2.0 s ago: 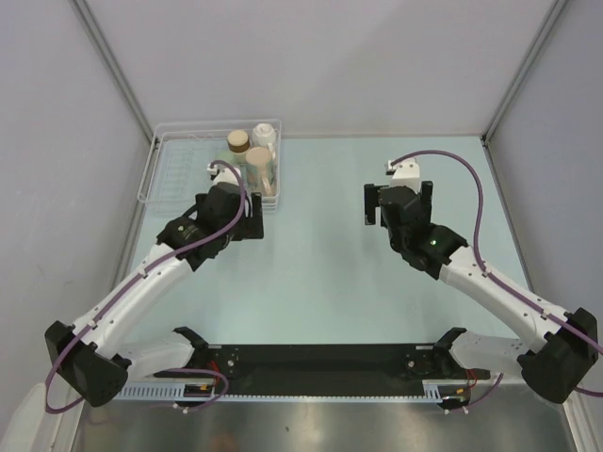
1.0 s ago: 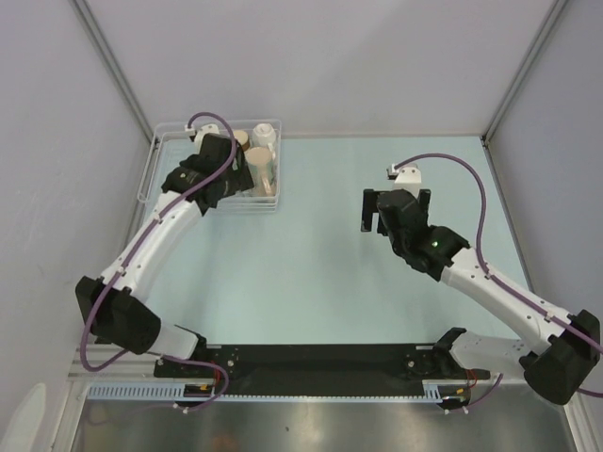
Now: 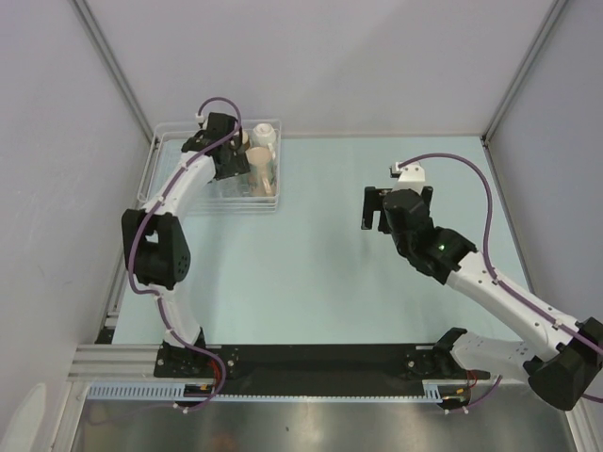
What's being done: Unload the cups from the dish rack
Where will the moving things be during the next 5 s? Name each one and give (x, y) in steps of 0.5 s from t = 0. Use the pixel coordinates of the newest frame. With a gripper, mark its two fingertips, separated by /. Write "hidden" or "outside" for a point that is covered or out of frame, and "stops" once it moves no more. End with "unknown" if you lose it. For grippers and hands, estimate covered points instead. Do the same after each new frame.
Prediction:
clear glass cup: (236, 183) (236, 183) (236, 183) (236, 183) (236, 183) (230, 172) (263, 170) (294, 189) (304, 199) (309, 205) (324, 188)
robot's left gripper: (211, 180)/(239, 172) (215, 182)/(243, 175) (212, 184)/(240, 177) (219, 189)/(240, 184) (217, 190)/(239, 185) (210, 159)/(234, 152) (241, 162)/(262, 153) (285, 199)/(291, 189) (296, 196)/(294, 191) (302, 205)/(302, 199) (303, 205)/(304, 200)
robot's right gripper: (368, 208)/(404, 207) (366, 208)/(403, 206) (366, 207)/(402, 207) (366, 209)/(402, 208) (365, 212)/(400, 212) (358, 209)/(393, 208) (349, 199)/(382, 202) (347, 177)/(364, 184) (330, 187)/(336, 192) (312, 195)/(318, 196) (310, 196)/(310, 196)

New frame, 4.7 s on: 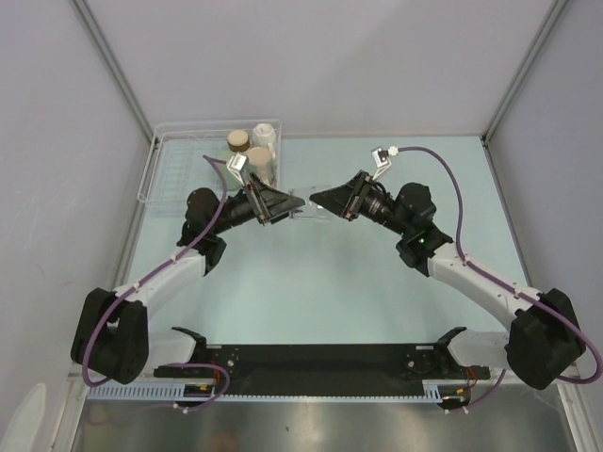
clear glass cup: (311, 203) (332, 179) (357, 159) (393, 156) (412, 152) (407, 162) (431, 167) (442, 169) stops
robot's left gripper: (302, 206)/(304, 200) (300, 209)/(305, 200) (268, 210)/(288, 197) (243, 242)/(269, 228) (244, 258)/(271, 246) (244, 263)/(272, 251) (244, 264)/(272, 252) (246, 264)/(274, 252) (247, 263)/(275, 252) (232, 249)/(263, 240) (226, 195)/(260, 187)
robot's right gripper: (311, 197)/(313, 197) (310, 196)/(310, 196) (353, 125)/(354, 125) (387, 145)/(388, 145) (404, 142)/(405, 143) (402, 153)/(403, 153) (429, 163)/(430, 163) (431, 162)/(443, 168) (427, 154)/(443, 161) (384, 99)/(417, 112) (349, 186)/(380, 187)

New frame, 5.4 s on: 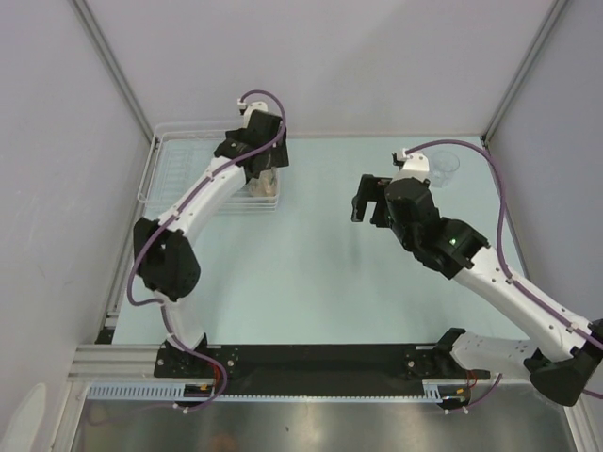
robot's right gripper: (355, 200)/(391, 201) (340, 206)/(376, 206) (340, 207)/(375, 207) (340, 206)/(375, 207) (340, 207)/(375, 208) (342, 206)/(377, 208) (346, 205)/(380, 208) (351, 205)/(384, 209) stops

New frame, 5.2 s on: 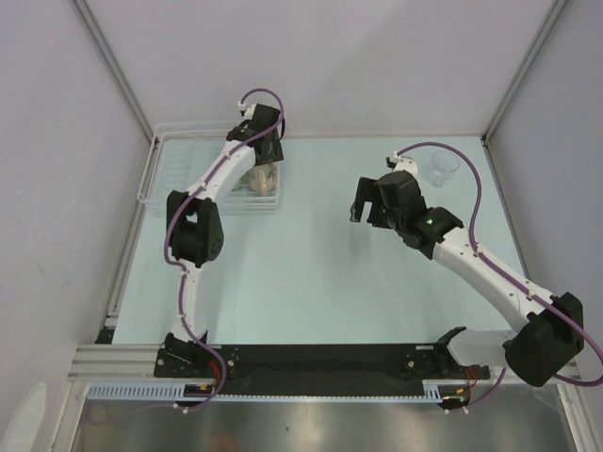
beige patterned mug: (262, 171) (262, 171) (260, 170) (260, 164) (265, 152) (272, 162) (281, 180) (292, 184) (295, 187) (297, 187) (294, 180)
robot's left gripper: (248, 164)/(271, 159) (248, 164)/(271, 159) (245, 164)/(268, 159) (243, 156)/(268, 150) (244, 141)/(269, 131) (242, 141)/(266, 128) (253, 176)/(271, 163) (264, 181)/(277, 168) (267, 184)/(279, 171) stops
robot's right gripper: (353, 209)/(386, 213) (353, 208)/(385, 213) (351, 207)/(383, 211) (351, 208)/(383, 213) (351, 206)/(383, 211) (345, 199)/(374, 205) (358, 171)/(367, 188) (335, 176)/(335, 189) (315, 180)/(317, 193) (297, 174)/(298, 183) (295, 168)/(295, 170)

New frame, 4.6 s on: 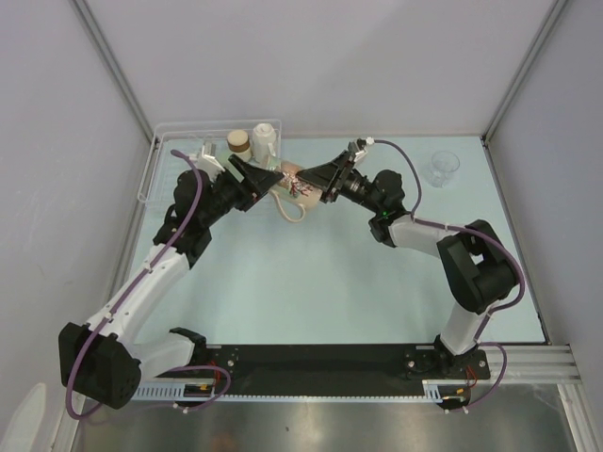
beige patterned mug: (297, 186) (294, 179) (298, 184) (365, 181) (424, 172) (456, 195) (454, 196) (460, 200) (456, 193) stops
robot's left gripper: (270, 187)/(282, 174) (271, 188)/(281, 174) (276, 195)/(285, 185) (249, 188)/(267, 175) (229, 228)/(254, 214) (231, 251)/(257, 239) (234, 254)/(260, 244) (237, 255)/(264, 245) (239, 256)/(266, 246) stops
robot's right gripper: (297, 174)/(296, 182) (295, 168)/(295, 170) (299, 171)/(299, 173) (356, 171)/(358, 172) (413, 148)/(417, 149) (446, 187)/(450, 188) (444, 185)/(447, 187) (450, 189)/(453, 191) (448, 183)/(451, 185) (445, 179)/(452, 184) (440, 166)/(451, 173)

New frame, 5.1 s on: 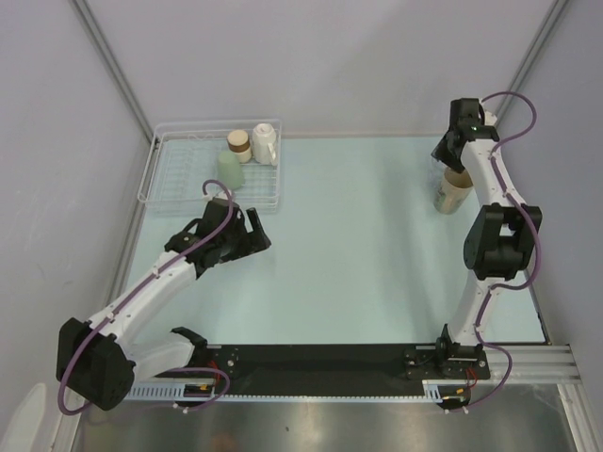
green cup: (229, 170) (229, 170) (229, 170) (229, 170) (229, 170) (231, 170) (231, 170) (232, 165) (236, 154) (252, 177) (276, 198)
robot's left gripper: (241, 251)/(268, 242) (221, 206)/(255, 198) (220, 157)/(254, 146) (204, 163)/(232, 153) (213, 165)/(241, 155) (217, 167)/(242, 158) (221, 165)/(238, 159) (218, 169)/(236, 163) (216, 143)/(234, 134) (227, 176)/(243, 167) (255, 206)/(262, 199)
robot's right gripper: (440, 160)/(453, 168) (380, 143)/(406, 152) (345, 217)/(377, 217) (331, 219)/(362, 218) (323, 221)/(354, 220) (323, 221)/(354, 220) (325, 225)/(355, 224) (329, 223)/(359, 223) (342, 213)/(371, 215) (354, 205)/(379, 210) (347, 206)/(363, 213)

